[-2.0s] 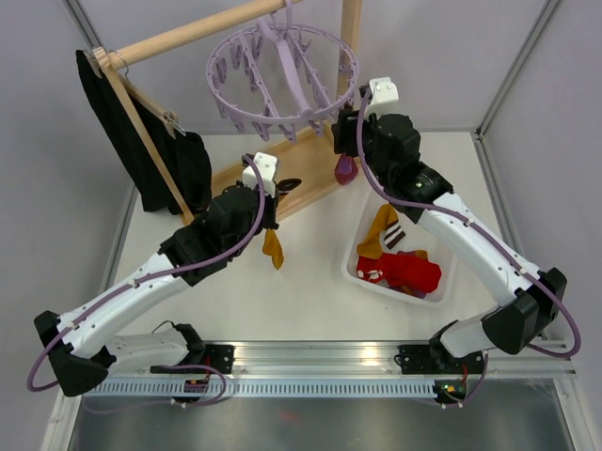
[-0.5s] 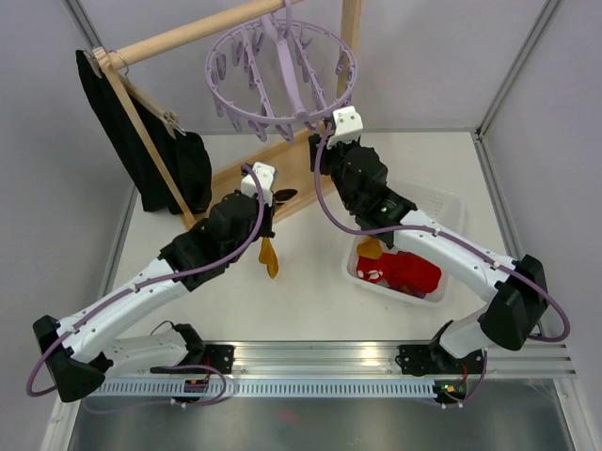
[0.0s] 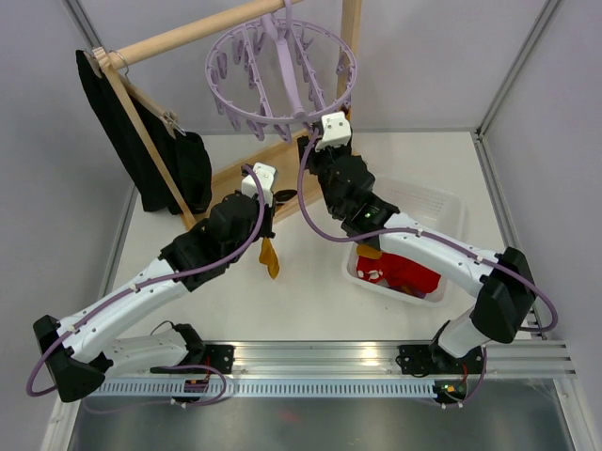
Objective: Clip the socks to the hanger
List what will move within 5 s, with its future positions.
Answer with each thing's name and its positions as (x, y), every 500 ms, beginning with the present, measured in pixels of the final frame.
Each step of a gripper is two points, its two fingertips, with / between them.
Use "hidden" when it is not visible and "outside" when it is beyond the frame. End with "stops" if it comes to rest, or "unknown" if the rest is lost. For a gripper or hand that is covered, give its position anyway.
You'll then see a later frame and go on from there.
robot's right gripper: (304, 136)/(327, 130) (299, 134)/(323, 131) (302, 130)/(319, 128) (309, 133)/(315, 132) (331, 114)/(334, 113) (328, 115)/(340, 113) (323, 117)/(338, 112) (324, 119)/(339, 113) (327, 119)/(343, 113) (324, 120)/(342, 113) (322, 122)/(341, 115)

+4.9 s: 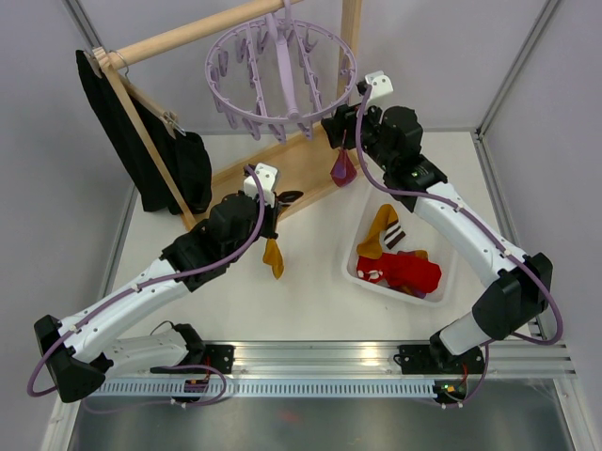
mustard sock with striped cuff: (276, 238) (276, 238) (276, 238) (276, 238) (276, 238) (292, 223) (311, 203) (301, 189) (308, 186) (307, 183) (305, 180)
robot's left gripper: (280, 206)/(280, 206) (280, 206)/(280, 206) (280, 206)/(280, 206) (280, 206)/(280, 206) (281, 206)/(281, 206) (300, 194)/(300, 194) (313, 173)/(313, 173) (305, 162)/(305, 162) (308, 159)/(308, 159) (309, 156)/(309, 156) (308, 154)/(308, 154)
robot's right gripper: (323, 121)/(341, 114) (316, 125)/(335, 117) (315, 125)/(334, 118) (314, 118)/(332, 112) (316, 117)/(326, 114) (319, 119)/(327, 117) stops

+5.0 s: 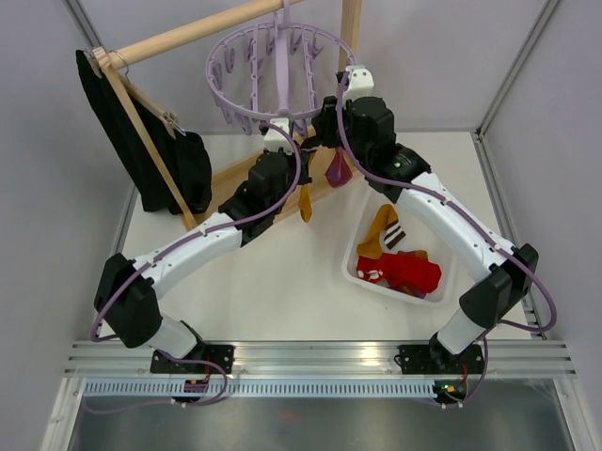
robot's left gripper: (308, 154)/(308, 154) (308, 151)/(308, 151) (310, 154)/(310, 154) (312, 154)/(312, 154) (315, 158)/(315, 158) (310, 161)/(310, 161) (309, 164)/(309, 164) (311, 161)/(311, 161) stops

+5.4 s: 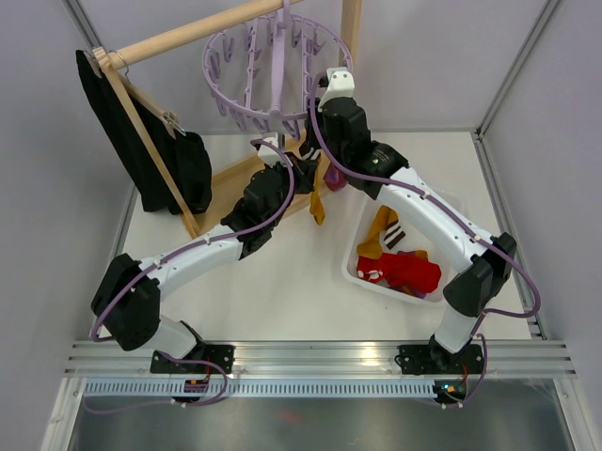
mustard sock with striped cuff: (314, 183) (315, 181) (319, 180) (321, 179) (319, 176) (319, 172) (321, 173) (320, 178) (329, 169) (330, 166) (334, 164)
maroon and purple sock: (336, 155) (336, 155) (336, 155) (336, 155) (336, 155) (336, 155) (337, 156) (337, 158) (342, 153) (342, 150) (346, 148)
robot's left gripper: (316, 161)/(316, 161) (318, 160)/(318, 160) (323, 157)/(323, 157) (324, 157)/(324, 157) (324, 155)/(324, 155) (323, 149)/(323, 149) (327, 148)/(327, 148) (324, 150)/(337, 152) (288, 151)/(305, 154) (259, 153)/(280, 153) (255, 154)/(278, 156)
robot's right gripper: (308, 122)/(316, 121) (308, 122)/(315, 121) (307, 122)/(315, 121) (307, 122)/(315, 121) (307, 122)/(315, 121) (309, 122)/(317, 121) (304, 121)/(329, 118) (314, 107)/(344, 105) (329, 95)/(362, 94) (338, 93)/(373, 93) (382, 173)/(413, 177)

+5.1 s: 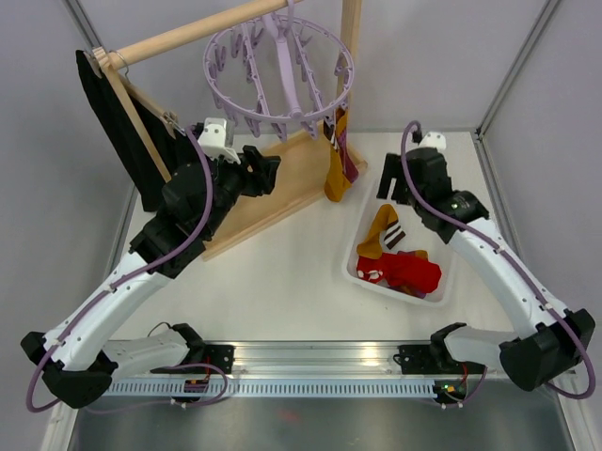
mustard sock with striped cuff: (381, 231) (381, 231) (381, 231) (379, 231) (379, 230) (383, 221) (387, 214) (390, 210) (391, 208) (392, 205) (391, 202)
robot's left gripper: (255, 154)/(278, 157) (267, 163)/(289, 169) (276, 167)/(297, 173) (283, 170)/(303, 175) (295, 181)/(313, 188) (343, 189)/(357, 202) (372, 197)/(389, 212) (390, 188)/(410, 201) (394, 186)/(409, 196) (393, 186)/(407, 194) (390, 184)/(404, 190)
robot's right gripper: (383, 183)/(413, 187) (399, 224)/(412, 229) (397, 231)/(408, 235) (398, 234)/(404, 236) (403, 229)/(403, 229) (404, 191)/(404, 191) (406, 177)/(406, 177) (407, 175)/(407, 175) stops

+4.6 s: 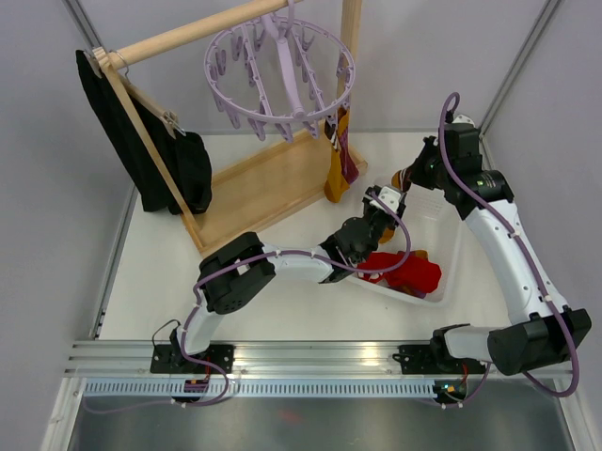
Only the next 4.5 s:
mustard sock with striped cuff: (392, 205) (391, 202) (391, 202) (380, 202) (369, 201) (347, 209) (303, 234) (268, 246) stops
robot's left gripper: (392, 186)/(406, 193) (389, 183)/(403, 189) (390, 181)/(403, 186) (399, 181)/(399, 181) (399, 165)/(399, 165) (327, 177)/(327, 177) (287, 214)/(287, 214) (273, 216)/(273, 216) stops
robot's right gripper: (408, 171)/(408, 171) (408, 171)/(408, 171) (409, 172)/(409, 172) (410, 172)/(410, 172) (409, 138)/(433, 147) (375, 117)/(403, 120) (324, 152)/(346, 147) (297, 149)/(318, 143) (292, 129)/(316, 125) (318, 115)/(341, 113)

